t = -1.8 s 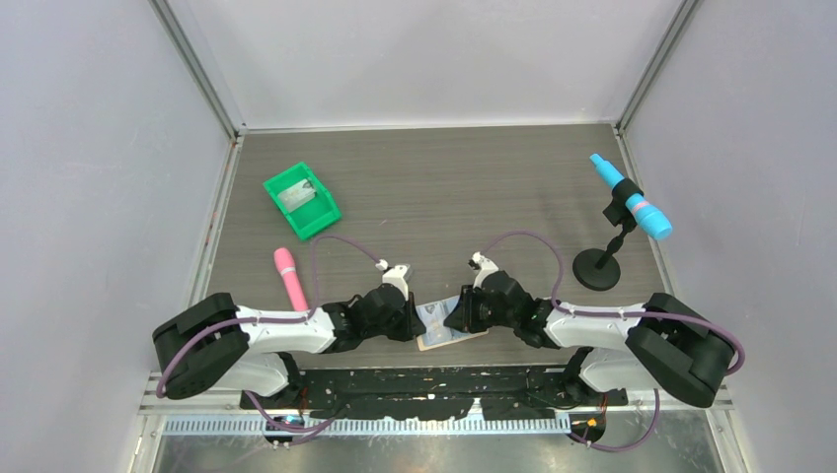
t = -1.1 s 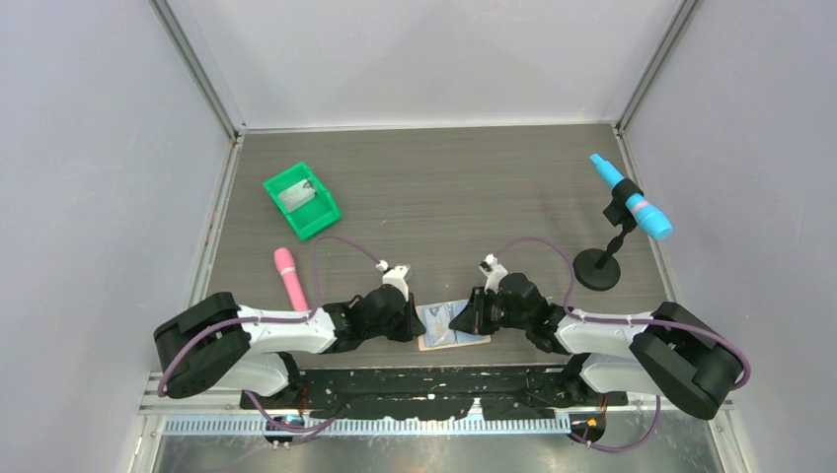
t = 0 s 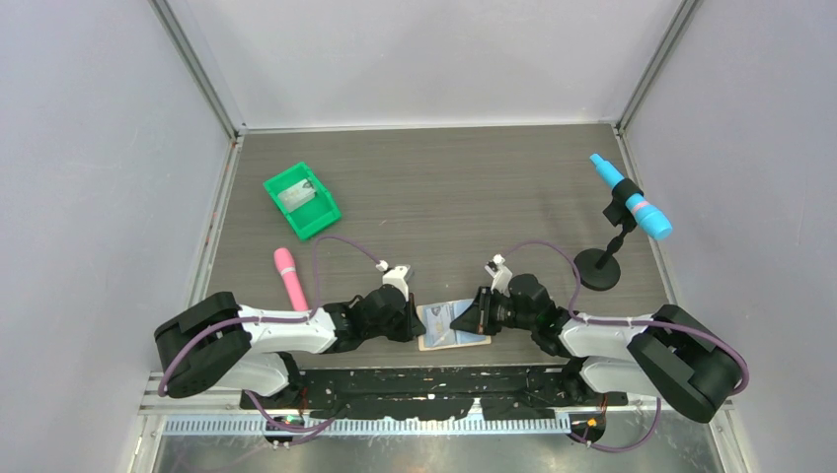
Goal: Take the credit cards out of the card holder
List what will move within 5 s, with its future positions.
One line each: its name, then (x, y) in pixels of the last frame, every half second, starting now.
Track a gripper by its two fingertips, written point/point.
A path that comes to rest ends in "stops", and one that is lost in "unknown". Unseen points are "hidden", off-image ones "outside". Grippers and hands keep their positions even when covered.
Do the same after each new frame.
white credit card: (439, 324) (439, 327) (439, 327) (439, 327) (440, 326) (441, 325) (443, 325) (447, 325) (454, 323) (460, 321) (461, 322)
robot's left gripper: (424, 327)/(424, 327) (424, 327)/(424, 327) (423, 328)/(423, 328) (426, 328)/(427, 328) (428, 328)/(428, 328) (427, 327)/(427, 327) (427, 327)/(427, 327) (426, 327)/(427, 327) (426, 327)/(427, 327) (433, 315)/(442, 317) (440, 324)/(446, 326)
robot's right gripper: (452, 324)/(452, 324) (451, 324)/(451, 324) (453, 327)/(458, 327) (451, 328)/(455, 328) (451, 327)/(452, 328) (454, 325)/(454, 325) (455, 325)/(455, 325) (458, 324)/(458, 324) (467, 323)/(467, 323) (474, 320)/(474, 320) (476, 325)/(477, 325)

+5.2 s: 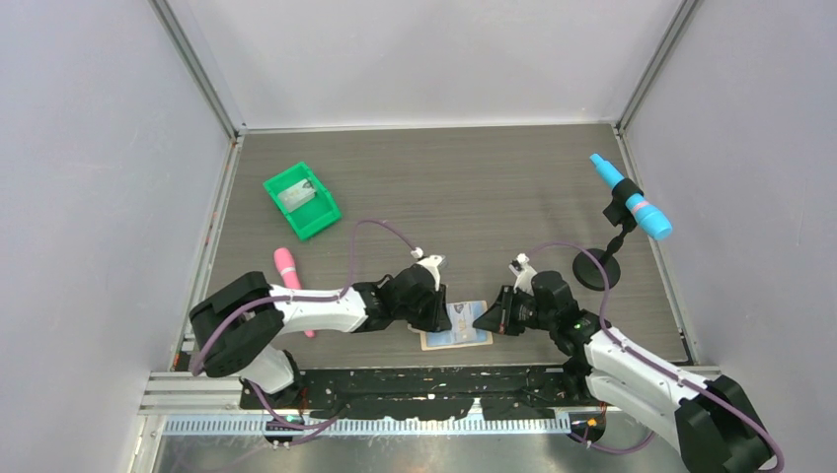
white credit card: (460, 323) (460, 317) (460, 310) (465, 289) (464, 288) (457, 297) (445, 316) (446, 325) (449, 327) (444, 318) (442, 284)
robot's left gripper: (447, 324)/(451, 325) (451, 326)/(454, 327) (447, 322)/(454, 324) (440, 299)/(459, 301) (456, 303)/(458, 303) (447, 312)/(447, 312) (432, 334)/(432, 334) (432, 344)/(432, 344) (434, 341)/(434, 341) (418, 311)/(432, 317) (409, 293)/(422, 293)
robot's right gripper: (475, 323)/(475, 323) (468, 321)/(471, 322) (468, 313)/(468, 313) (472, 291)/(472, 291) (471, 293)/(472, 293) (465, 304)/(472, 300) (460, 305)/(467, 293) (455, 310)/(460, 302) (454, 310)/(455, 308) (452, 303)/(452, 303) (458, 271)/(458, 271)

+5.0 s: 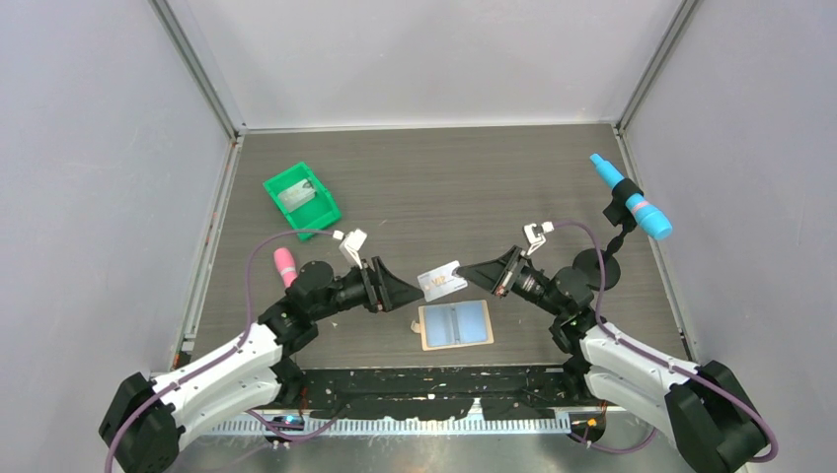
white credit card: (442, 281) (446, 274) (430, 259) (413, 244) (336, 212) (304, 197) (299, 193) stops
robot's left gripper: (410, 291)/(422, 291) (424, 281)/(427, 279) (429, 279)/(429, 279) (412, 258)/(412, 258) (323, 212)/(323, 212) (285, 190)/(286, 190) (287, 194)/(287, 194) (287, 189)/(287, 189) (286, 187)/(286, 187) (280, 188)/(285, 183) (274, 188)/(284, 177)
robot's right gripper: (459, 269)/(459, 269) (464, 265)/(464, 265) (464, 267)/(464, 267) (464, 271)/(465, 277) (469, 288)/(475, 288) (463, 296)/(474, 295) (462, 293)/(474, 292) (459, 290)/(475, 290) (458, 287)/(475, 287) (457, 285)/(475, 285) (460, 288)/(482, 290)

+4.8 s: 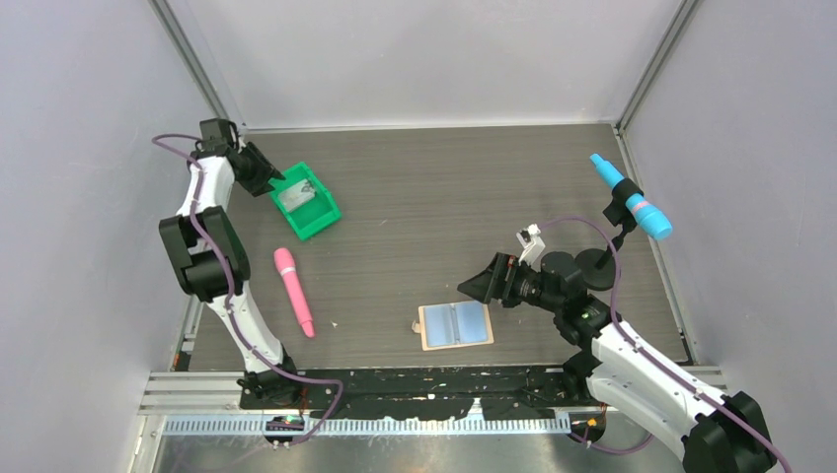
robot's left gripper: (274, 187)/(283, 177) (307, 209)/(319, 200) (373, 288)/(388, 285) (402, 314)/(419, 314) (412, 325)/(422, 326) (425, 319)/(425, 319) (429, 321)/(430, 321) (428, 320)/(428, 320) (426, 321)/(427, 321) stops
robot's right gripper: (459, 287)/(479, 288) (464, 293)/(484, 296) (470, 304)/(484, 305) (461, 321)/(478, 322) (457, 322)/(474, 322) (451, 321)/(474, 319) (441, 331)/(464, 328) (445, 326)/(463, 323) stops

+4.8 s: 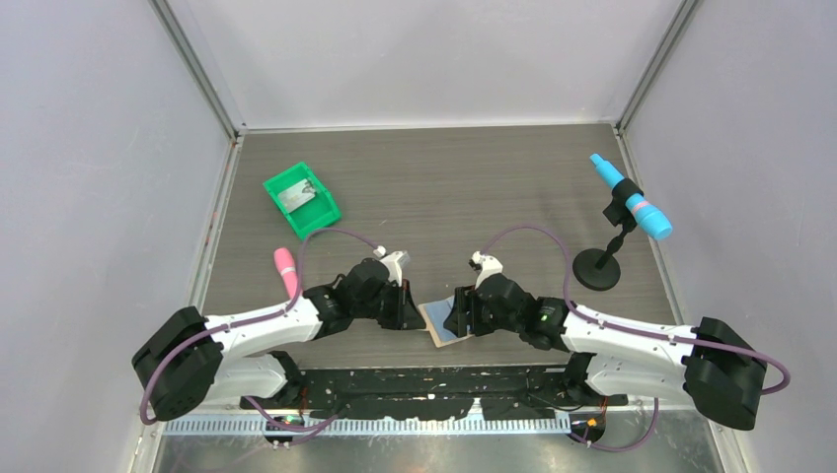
robot's right gripper: (445, 324)/(464, 320) (455, 313)/(478, 309) (459, 313)/(478, 309) (466, 311)/(467, 311) (451, 309)/(470, 305) (436, 326)/(460, 317) (430, 328)/(454, 319) (439, 324)/(459, 317) (462, 317)/(482, 311) (438, 312)/(460, 305) (429, 324)/(452, 316)

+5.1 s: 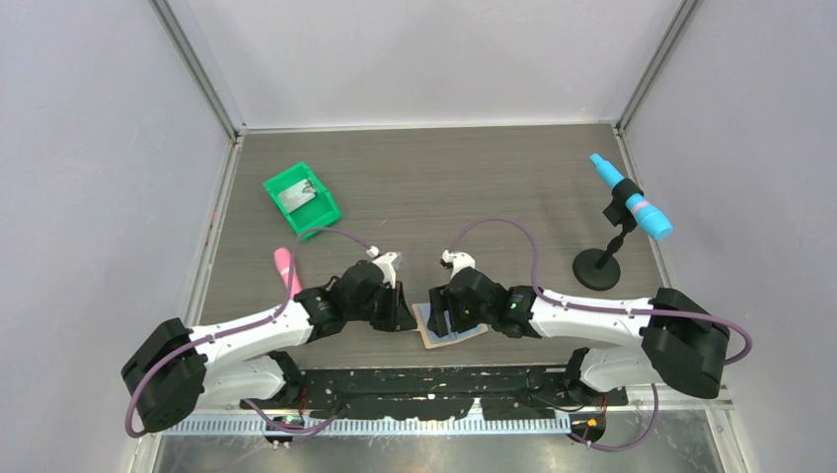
robot's right gripper: (429, 326)/(452, 317) (431, 328)/(454, 319) (445, 318)/(468, 311) (465, 317)/(487, 311) (447, 314)/(457, 311) (428, 319)/(436, 317) (428, 323)/(434, 321) (434, 323)/(435, 322) (434, 324)/(435, 324) (436, 324)/(436, 324) (439, 324)/(445, 324)

